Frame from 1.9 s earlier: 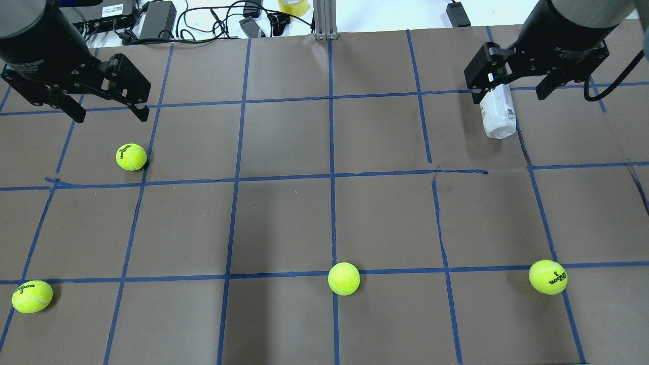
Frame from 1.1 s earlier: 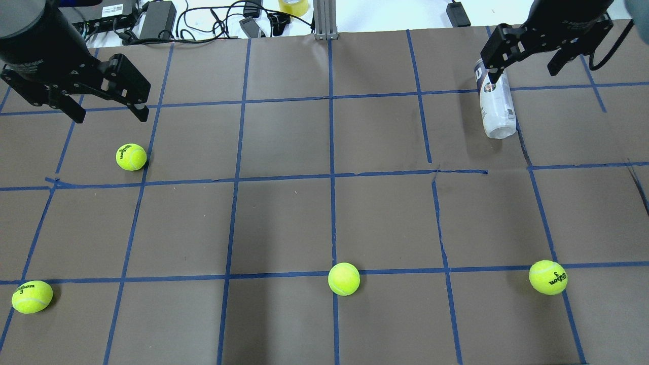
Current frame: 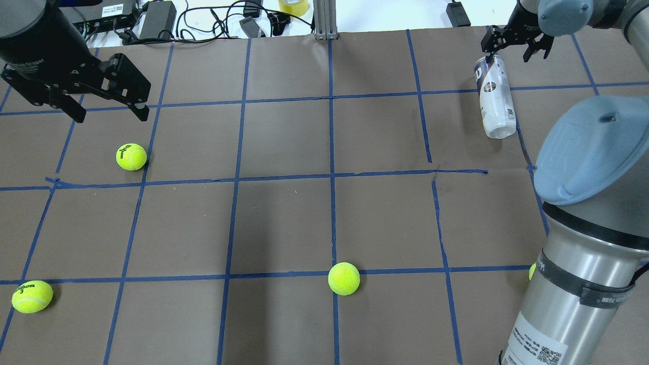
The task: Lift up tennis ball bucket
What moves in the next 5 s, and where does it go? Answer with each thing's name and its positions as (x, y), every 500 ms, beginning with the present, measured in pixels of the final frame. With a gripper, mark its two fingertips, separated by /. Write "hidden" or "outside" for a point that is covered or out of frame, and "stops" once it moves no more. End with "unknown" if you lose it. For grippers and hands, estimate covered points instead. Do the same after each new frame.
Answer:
white tennis ball can: (495, 97) (495, 97) (495, 98) (489, 100) (477, 103) (465, 107) (435, 115) (388, 127) (340, 140) (322, 146) (315, 156)
robot's right gripper: (489, 61)/(524, 60) (481, 64)/(515, 65) (471, 76)/(503, 77) (469, 84)/(499, 85) (474, 80)/(497, 81) (450, 80)/(470, 78) (397, 112)/(413, 104) (352, 124)/(364, 111) (305, 147)/(310, 129) (295, 160)/(296, 141) (286, 169)/(286, 151)

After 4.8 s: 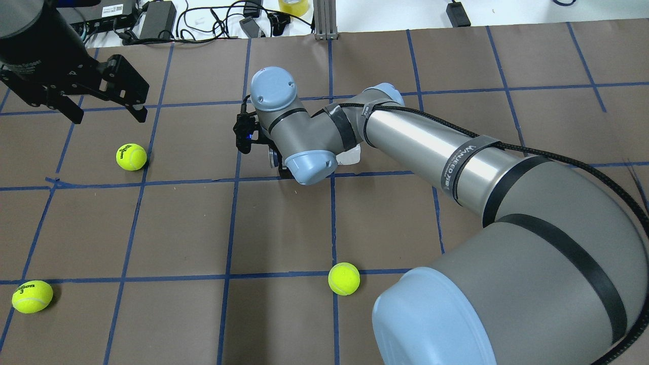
white tennis ball can: (315, 153) (314, 161) (314, 162) (314, 162) (314, 162) (314, 162) (314, 162) (314, 162) (318, 159) (313, 142) (297, 122)
robot's left gripper: (83, 118)/(142, 116) (85, 121)/(144, 119) (94, 123)/(151, 120) (134, 130)/(182, 124) (193, 155)/(230, 146) (243, 158)/(269, 144) (261, 162)/(283, 147) (274, 164)/(292, 149) (284, 157)/(287, 155) (288, 134)/(290, 132) (294, 103)/(294, 103)
robot's right gripper: (287, 167)/(287, 148) (286, 175)/(286, 152) (284, 173)/(285, 140) (321, 140)/(328, 108) (385, 115)/(401, 89) (399, 110)/(430, 90) (411, 105)/(451, 92) stops

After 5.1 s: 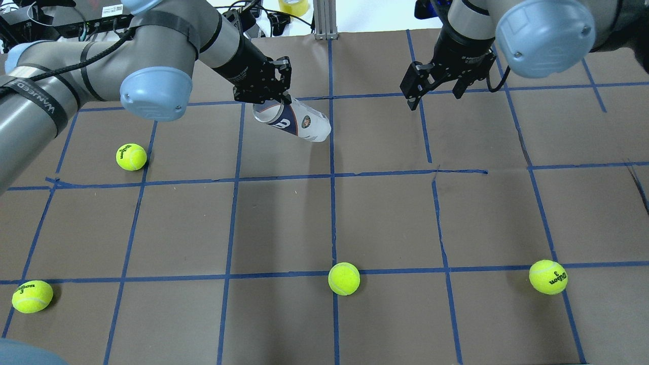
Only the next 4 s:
white tennis ball can: (292, 119) (272, 121) (272, 116) (274, 114) (279, 112) (279, 108) stops
robot's left gripper: (289, 101)/(289, 101) (272, 106)/(272, 106) (278, 103)/(278, 103) (270, 107)/(289, 109) (256, 93)/(297, 97) (246, 74)/(291, 77) (226, 78)/(276, 82) (191, 109)/(243, 111) (155, 113)/(210, 111)
robot's right gripper: (412, 106)/(454, 96) (411, 106)/(452, 97) (412, 105)/(454, 95) (427, 104)/(474, 96) (434, 110)/(485, 104) (436, 111)/(488, 105) (436, 113)/(487, 108) stops

